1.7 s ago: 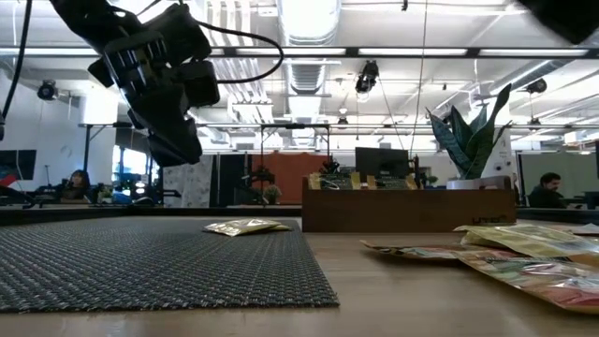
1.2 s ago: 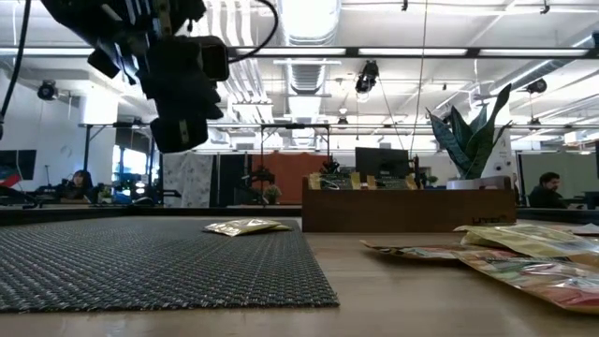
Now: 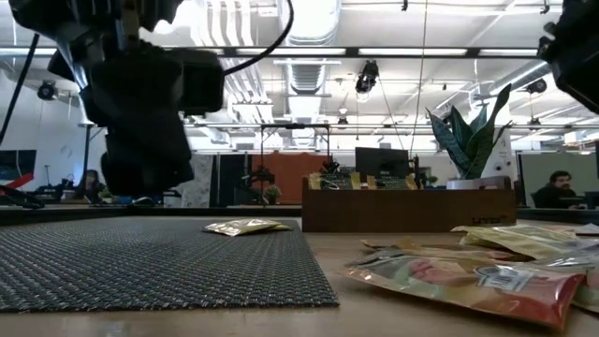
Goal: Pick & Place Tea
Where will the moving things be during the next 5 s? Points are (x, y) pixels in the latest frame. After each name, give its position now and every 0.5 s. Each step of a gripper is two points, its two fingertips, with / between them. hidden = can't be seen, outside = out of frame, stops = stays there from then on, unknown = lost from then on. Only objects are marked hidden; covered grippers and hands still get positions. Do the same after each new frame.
red and orange glossy tea packet: (465, 286) (415, 285) (365, 284) (328, 279) (306, 282) (301, 283) (300, 282) (296, 282) stops
red and orange glossy tea packet: (592, 281) (566, 283) (540, 286) (523, 287) (518, 285) (521, 285) (517, 284) (513, 282) (515, 265) (496, 134) (444, 116)
robot's left gripper: (190, 175)/(191, 160) (352, 165)/(356, 141) (414, 229)/(423, 205) (399, 257)/(408, 238) (375, 257)/(383, 239) (434, 276)/(447, 261) (433, 292)/(445, 280) (430, 297)/(442, 285) (430, 277)/(441, 266) (378, 83)/(385, 68) (297, 14)/(301, 5)
robot's right gripper: outside outside (520, 199)/(566, 234) (496, 245)/(533, 273) (506, 223)/(547, 254) (518, 226)/(562, 255) (517, 212)/(564, 251) (498, 228)/(531, 256) (498, 235)/(498, 236) (499, 112)/(499, 112) (437, 107)/(437, 107)

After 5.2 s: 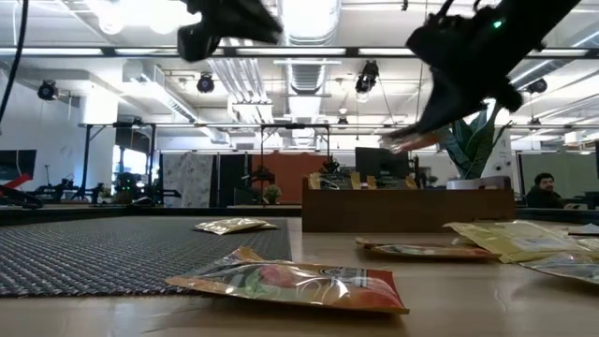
red and orange glossy tea packet: (415, 139) (400, 166) (389, 184) (384, 188) hidden hidden hidden hidden hidden hidden hidden
wooden tea box: (408, 210) (408, 210) (407, 210) (404, 210) (399, 210) (394, 210) stops
robot's left gripper: (275, 41)/(279, 33) (259, 74)/(262, 67) (261, 76)/(265, 69) (260, 77)/(264, 71) (260, 77)/(264, 71) (259, 79)/(263, 73) (250, 99)/(253, 93) (265, 102)/(268, 95) (267, 117)/(270, 110) stops
robot's right gripper: (417, 132)/(417, 132) (406, 160)/(406, 160) (396, 189)/(396, 189) (392, 181)/(392, 181) (392, 183)/(396, 184) (388, 173)/(398, 177) (482, 158)/(490, 166) outside outside outside outside

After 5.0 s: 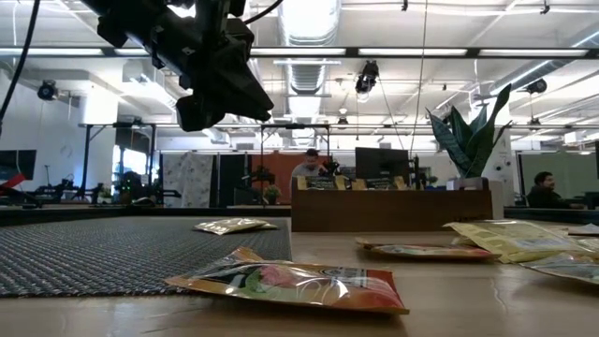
white and orange Tazo tea packet: hidden (576, 238) (576, 238) (576, 238) (571, 236) (563, 232) (552, 222) (533, 190) (482, 99) (439, 96) (435, 62)
yellow tea packet: (520, 240) (524, 242) (524, 242) (524, 242) (527, 242) (532, 240) (538, 242) (544, 244) stops
robot's left gripper: (269, 116)/(272, 108) (273, 109)/(276, 101) (323, 58)/(326, 47) (411, 91)/(416, 80) (485, 159)/(493, 150) (504, 222)/(513, 216) (501, 230)/(511, 225) (489, 170)/(498, 161) (442, 32)/(450, 22) (353, 31)/(360, 27) outside
robot's right gripper: outside outside outside outside outside outside (574, 211)/(584, 217) (573, 163)/(573, 163) (499, 65)/(499, 65) (445, 64)/(445, 64) (452, 29)/(452, 29)

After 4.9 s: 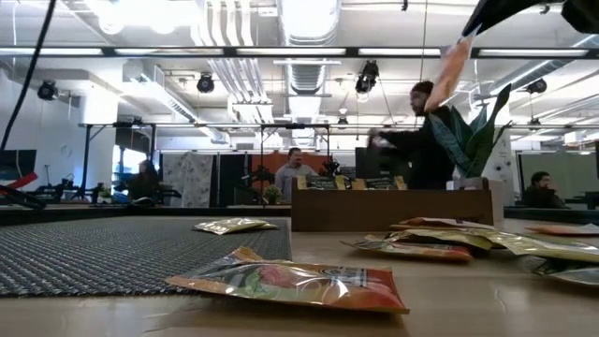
white and orange Tazo tea packet: (451, 71) (373, 26) (362, 33) (354, 24) (352, 23) (358, 29) (383, 30) (450, 15) (483, 5) hidden (460, 24)
robot's left gripper: outside outside outside (339, 29)/(357, 30) (337, 35)/(355, 36) (347, 35)/(348, 35) (374, 47)/(375, 47) outside outside outside (424, 36)/(434, 25)
robot's right gripper: (462, 38)/(462, 38) outside (385, 5)/(385, 5) outside outside outside outside outside outside outside outside

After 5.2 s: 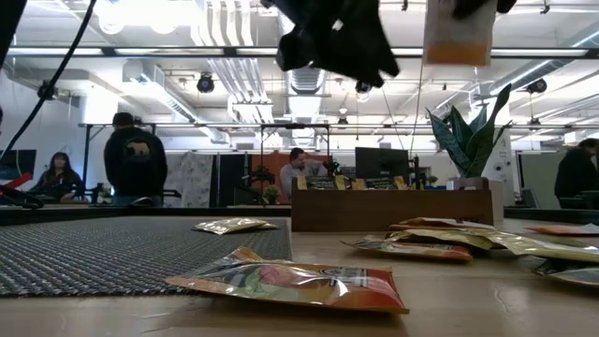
white and orange Tazo tea packet: (460, 24) (428, 114) (430, 157) (428, 176) (426, 190) (425, 191) stops
robot's left gripper: (379, 81)/(393, 71) (294, 82)/(301, 67) (256, 82)/(260, 67) (253, 91)/(258, 79) (248, 100)/(253, 88) (231, 123)/(235, 112) (194, 177)/(199, 164) (219, 149)/(222, 130) (260, 140)/(264, 115) (266, 142)/(271, 117) (399, 99)/(409, 69)
robot's right gripper: (454, 23)/(454, 23) (424, 107)/(424, 107) (426, 149)/(426, 149) (430, 180)/(430, 180) (419, 181)/(419, 181) (393, 150)/(394, 149) (376, 101)/(379, 108) (567, 175)/(574, 179) outside (563, 182)/(575, 195) outside

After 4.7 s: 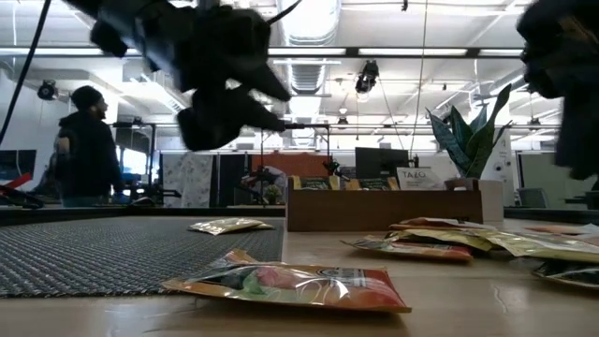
white and orange Tazo tea packet: (585, 241) (585, 241) (581, 241) (567, 242) (529, 182) (441, 42) hidden (344, 1) (348, 1) (356, 1) (374, 1)
yellow tea packet: (544, 246) (544, 246) (543, 242) (535, 233) (527, 240) stops
robot's left gripper: (287, 126)/(293, 100) (469, 152)/(490, 126) (504, 231)/(532, 219) (490, 243)/(515, 234) (455, 130)/(475, 112) (398, 10)/outside outside outside outside outside outside
robot's right gripper: (564, 169)/(577, 179) outside (579, 230)/outside (578, 226)/(587, 233) (540, 159)/(540, 159) (453, 2)/(453, 2) outside outside outside outside outside

